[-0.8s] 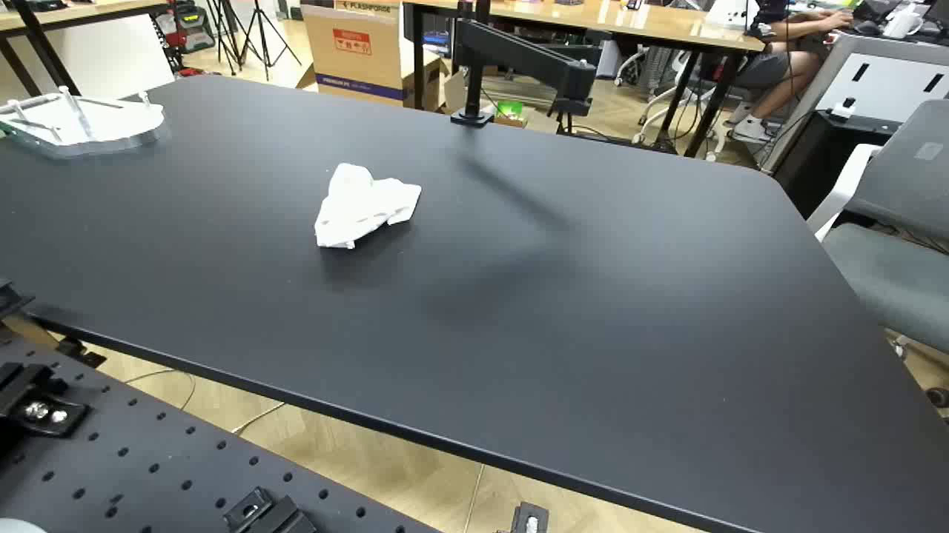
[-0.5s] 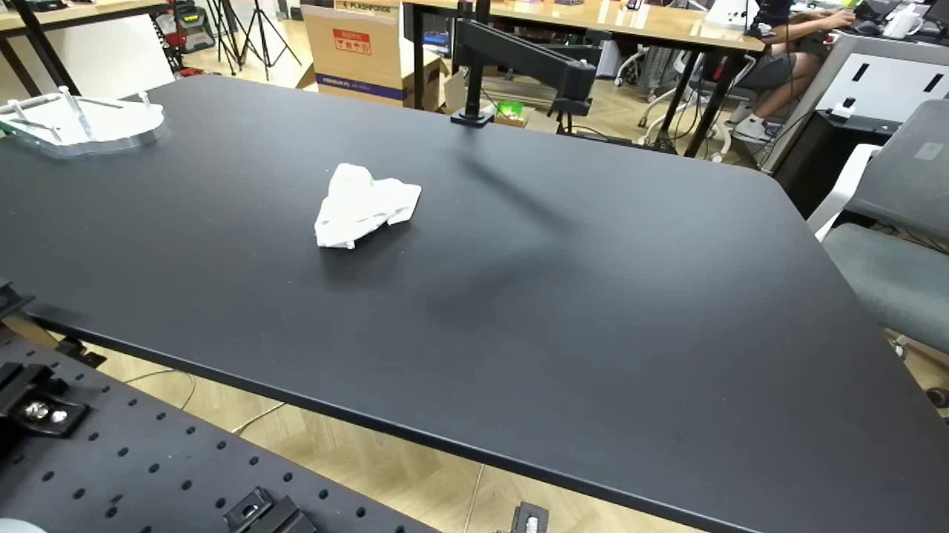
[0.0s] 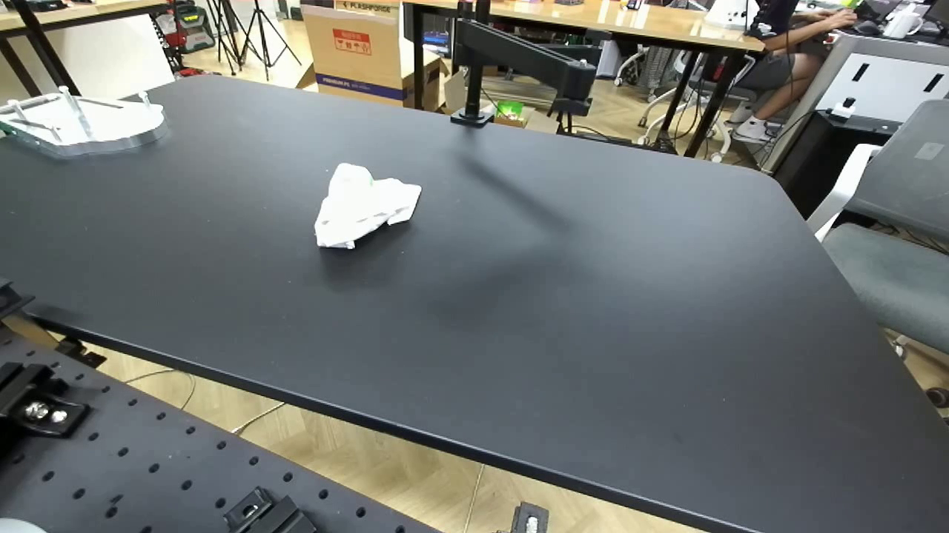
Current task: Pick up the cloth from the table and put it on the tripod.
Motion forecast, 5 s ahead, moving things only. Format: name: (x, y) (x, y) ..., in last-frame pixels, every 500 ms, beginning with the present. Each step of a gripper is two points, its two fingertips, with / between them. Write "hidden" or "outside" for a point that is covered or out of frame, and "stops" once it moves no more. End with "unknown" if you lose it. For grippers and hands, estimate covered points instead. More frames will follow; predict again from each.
white cloth: (362, 204) (362, 204) (362, 204) (362, 204) (362, 204) (362, 204) (362, 205) (362, 206) (364, 213) (365, 194) (396, 144)
black two-finger gripper: outside outside outside outside outside (283, 157)/(362, 164) (306, 175)/(375, 183) (330, 194)/(389, 203) (350, 210)/(374, 217) (353, 184)/(365, 190) outside

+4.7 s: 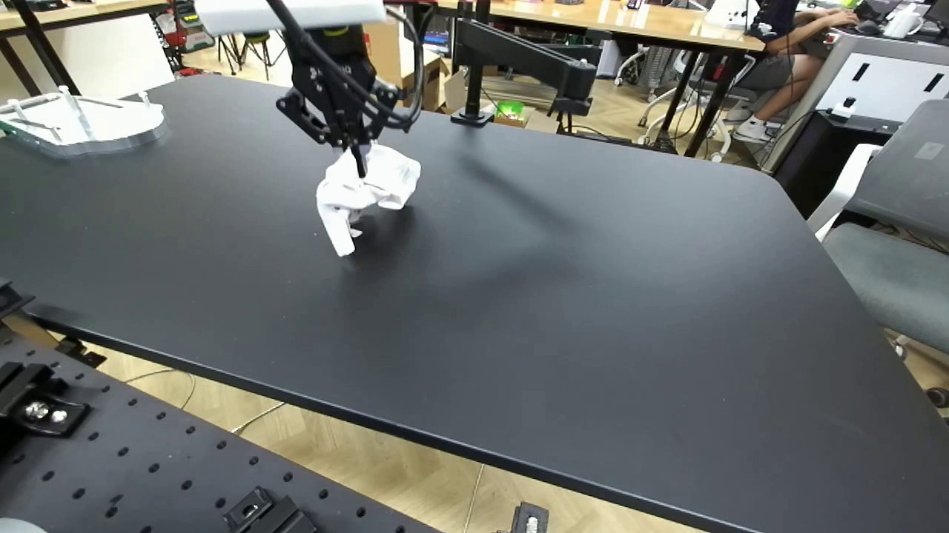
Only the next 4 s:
white cloth: (365, 185) (412, 123) (459, 61) (500, 23) (527, 35) (554, 48) (566, 55) stops
black two-finger gripper: (353, 170)/(363, 176) outside outside outside outside (569, 33)/(580, 30) outside outside outside

